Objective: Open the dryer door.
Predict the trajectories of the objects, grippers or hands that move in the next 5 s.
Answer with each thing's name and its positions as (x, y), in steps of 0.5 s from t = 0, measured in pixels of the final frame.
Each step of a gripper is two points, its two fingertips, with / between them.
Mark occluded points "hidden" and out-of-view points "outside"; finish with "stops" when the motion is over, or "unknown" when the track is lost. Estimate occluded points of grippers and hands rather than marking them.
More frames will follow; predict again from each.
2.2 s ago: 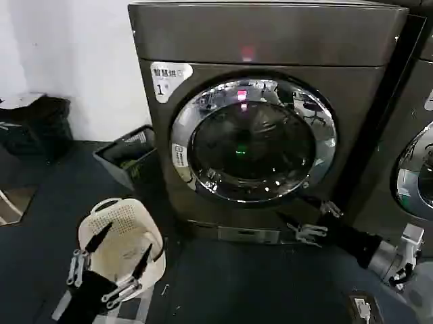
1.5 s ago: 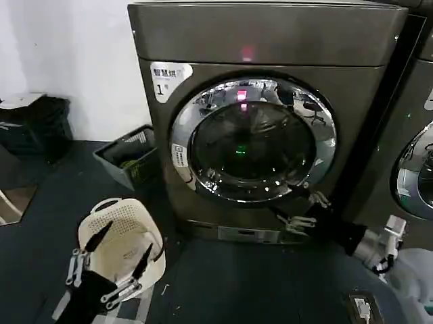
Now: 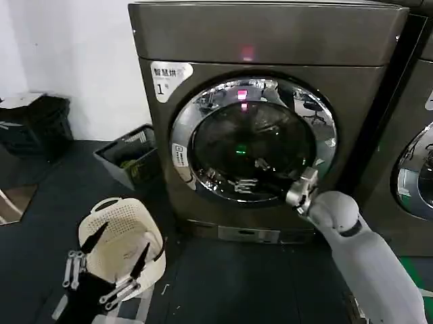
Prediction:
round chrome-rimmed glass dryer door: (253, 139) (253, 139) (253, 139) (253, 139) (253, 139) (253, 139) (253, 139) (252, 140) (251, 145) (249, 153) (248, 163)
robot's left gripper: (105, 231)/(144, 249) (104, 231)/(143, 248) (105, 231)/(144, 248) (104, 230)/(144, 248) (104, 230)/(144, 247) (104, 230)/(143, 247) (103, 231)/(142, 248) (103, 231)/(142, 248) (99, 232)/(138, 248) (85, 226)/(123, 240) (90, 203)/(121, 214)
robot's right gripper: (211, 169)/(227, 153) (200, 168)/(216, 151) (190, 168)/(206, 152) (179, 167)/(196, 151) (171, 167)/(188, 152) (167, 167)/(183, 152) (163, 168)/(179, 153) (158, 176)/(172, 159) (156, 189)/(168, 170) (159, 209)/(167, 186) (170, 232)/(172, 205)

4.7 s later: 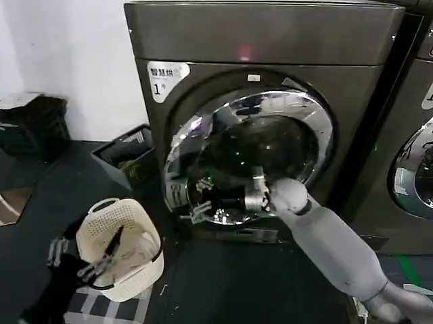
round chrome-rimmed glass dryer door: (248, 157) (250, 167) (256, 176) (262, 184) (266, 189) (280, 202) (309, 212) (344, 218) (380, 224) (400, 218) (409, 206)
robot's left gripper: (82, 221)/(116, 232) (95, 187)/(124, 199) (117, 160)/(142, 175) (163, 161)/(182, 181) (202, 166)/(218, 190) (233, 172)/(248, 200) (264, 180)/(280, 210) (297, 185)/(314, 216) (321, 182)/(341, 212) (335, 177)/(358, 203) (336, 168)/(361, 189)
robot's right gripper: (163, 221)/(168, 196) (176, 240)/(176, 210) (195, 262)/(189, 227) (238, 260)/(227, 224) (285, 243)/(279, 211) (361, 249)/(365, 218) outside outside outside stops

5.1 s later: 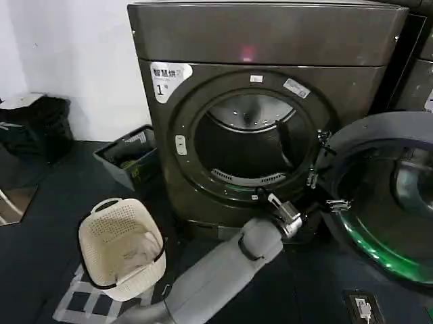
robot's left gripper: (331, 167)/(356, 187) (338, 173)/(363, 195) (327, 184)/(352, 207) (242, 175)/(265, 193) (157, 181)/(180, 190) (102, 207)/(127, 209) (85, 218)/(111, 216) (74, 216)/(99, 210) (67, 218)/(92, 210) (72, 224)/(96, 214) (70, 229)/(94, 218)

